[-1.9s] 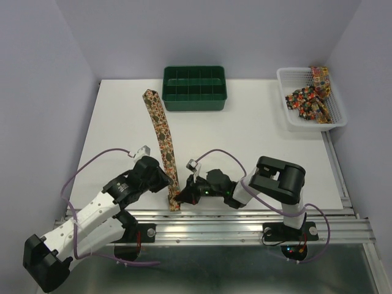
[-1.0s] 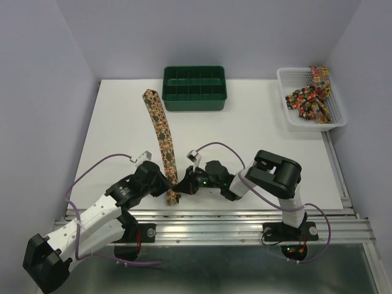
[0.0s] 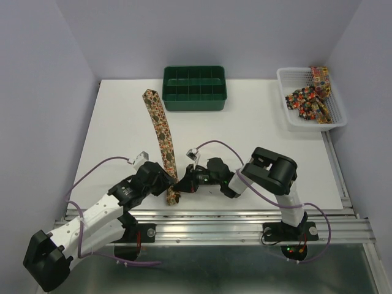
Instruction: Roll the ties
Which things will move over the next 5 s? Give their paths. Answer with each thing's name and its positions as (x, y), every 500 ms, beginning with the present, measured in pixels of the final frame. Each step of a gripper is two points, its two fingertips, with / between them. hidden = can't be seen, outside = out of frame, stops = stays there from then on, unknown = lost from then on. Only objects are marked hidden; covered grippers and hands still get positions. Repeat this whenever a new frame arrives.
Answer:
brown patterned tie: (164, 142) (164, 142) (164, 142) (164, 142) (164, 142) (165, 131) (167, 129) (168, 130) (170, 130) (169, 135) (170, 135)
robot's left gripper: (168, 185)/(175, 179) (170, 188)/(175, 184) (171, 189)/(171, 189) (168, 187)/(168, 187) (164, 185)/(164, 185) (161, 184)/(161, 184) (160, 183)/(160, 183) (160, 181)/(160, 181) (166, 180)/(166, 180) (172, 176)/(172, 176) (176, 173)/(176, 173)
robot's right gripper: (173, 190)/(173, 189) (173, 193)/(173, 193) (172, 195)/(172, 193) (168, 184)/(174, 175) (165, 164)/(166, 164) (169, 152)/(170, 152) (171, 148)/(173, 148) (171, 166)/(171, 166) (172, 183)/(173, 183) (178, 192)/(179, 191) (179, 191)/(180, 190)

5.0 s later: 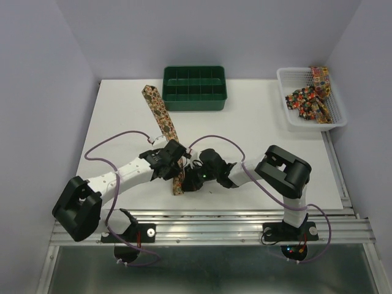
brown patterned tie: (170, 135) (170, 134) (170, 133) (170, 133) (170, 133) (170, 133) (170, 133) (170, 133) (170, 133) (170, 138) (170, 145)
robot's left gripper: (176, 173)/(176, 173) (175, 175)/(175, 175) (178, 170)/(178, 170) (181, 171)/(181, 171) (179, 172)/(179, 172) (179, 173)/(179, 173) (180, 174)/(180, 174) (179, 174)/(179, 174) (179, 175)/(179, 175) (174, 169)/(179, 167) (165, 168)/(172, 164)
robot's right gripper: (179, 191)/(180, 191) (180, 188)/(181, 187) (183, 184)/(184, 183) (184, 176)/(186, 175) (190, 190)/(193, 186) (184, 197)/(185, 183) (180, 201)/(178, 186) (179, 195)/(177, 186) (178, 190)/(178, 190) (177, 198)/(177, 198) (176, 205)/(176, 205)

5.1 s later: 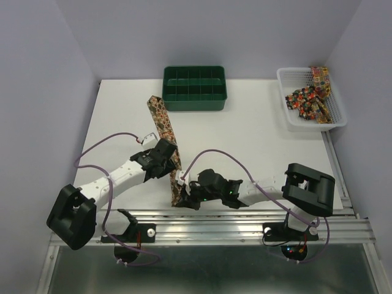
robot's left gripper: (165, 171)/(172, 166) (165, 175)/(171, 171) (170, 176)/(174, 174) (175, 188)/(175, 188) (167, 185)/(167, 185) (164, 178)/(164, 178) (165, 177)/(168, 175) (167, 179)/(170, 177) (169, 180)/(171, 179) stops
robot's right gripper: (176, 206)/(176, 206) (170, 202)/(170, 202) (172, 199)/(172, 199) (172, 195)/(172, 195) (172, 190)/(172, 190) (171, 183)/(171, 183) (172, 180)/(172, 180) (172, 179)/(172, 179) (172, 178)/(172, 178) (171, 177)/(173, 174) (181, 179)/(186, 169)

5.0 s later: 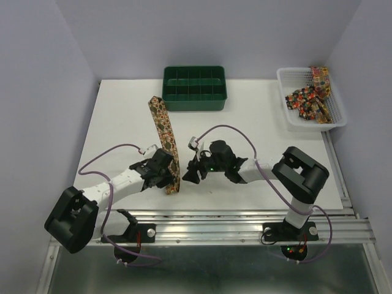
brown patterned tie: (168, 144) (169, 144) (169, 144) (170, 144) (170, 144) (170, 145) (167, 151) stops
robot's left gripper: (172, 180)/(172, 180) (173, 179)/(173, 179) (175, 180)/(175, 180) (176, 181)/(176, 181) (174, 181)/(174, 181) (172, 180)/(173, 179) (168, 172)/(172, 169) (165, 173)/(167, 172) (167, 173)/(168, 172) stops
robot's right gripper: (181, 179)/(186, 169) (184, 205)/(181, 182) (181, 206)/(173, 187) (177, 199)/(172, 186) (175, 192)/(174, 188) (175, 194)/(174, 192) (174, 201)/(173, 200) (174, 207)/(174, 206) (170, 196)/(170, 195) (171, 193)/(170, 192) (173, 191)/(173, 191)

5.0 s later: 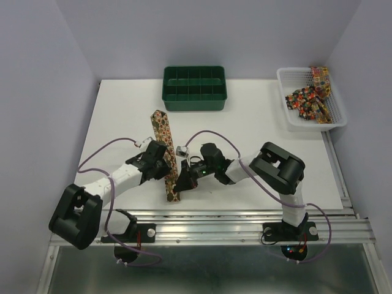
robot's left gripper: (169, 171)/(169, 171) (176, 177)/(176, 177) (175, 190)/(175, 190) (169, 179)/(169, 179) (162, 175)/(162, 175) (163, 174)/(163, 174) (164, 173)/(164, 173) (162, 173)/(162, 173) (163, 168)/(165, 167) (164, 178)/(166, 177) (164, 179)/(166, 178)
robot's right gripper: (173, 191)/(173, 191) (172, 194)/(172, 193) (172, 195)/(172, 194) (171, 194)/(171, 193) (171, 196)/(170, 195) (167, 190)/(167, 189) (169, 183)/(169, 182) (169, 181)/(169, 181) (169, 180)/(170, 179) (169, 179)/(169, 178) (169, 178)/(171, 175)

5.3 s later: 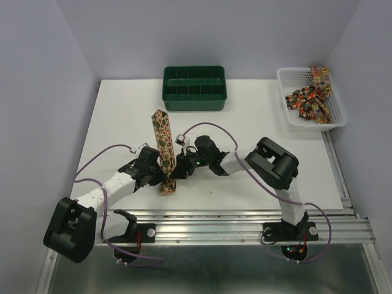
brown patterned tie: (166, 152) (166, 152) (167, 152) (168, 152) (168, 152) (168, 152) (168, 154) (168, 156) (167, 161) stops
robot's left gripper: (165, 178)/(166, 177) (166, 178)/(167, 177) (167, 178)/(169, 177) (169, 178)/(171, 177) (169, 179)/(171, 178) (170, 179)/(171, 178) (167, 179)/(170, 178) (162, 172)/(174, 167) (159, 176)/(171, 171) (159, 171)/(165, 169) (162, 170)/(166, 168)
robot's right gripper: (170, 177)/(173, 172) (178, 188)/(178, 169) (176, 200)/(171, 178) (177, 203)/(170, 184) (174, 196)/(170, 182) (173, 193)/(170, 186) (172, 193)/(171, 191) (172, 197)/(171, 195) (172, 201)/(172, 199) (173, 209)/(172, 206) (171, 204)/(170, 202)

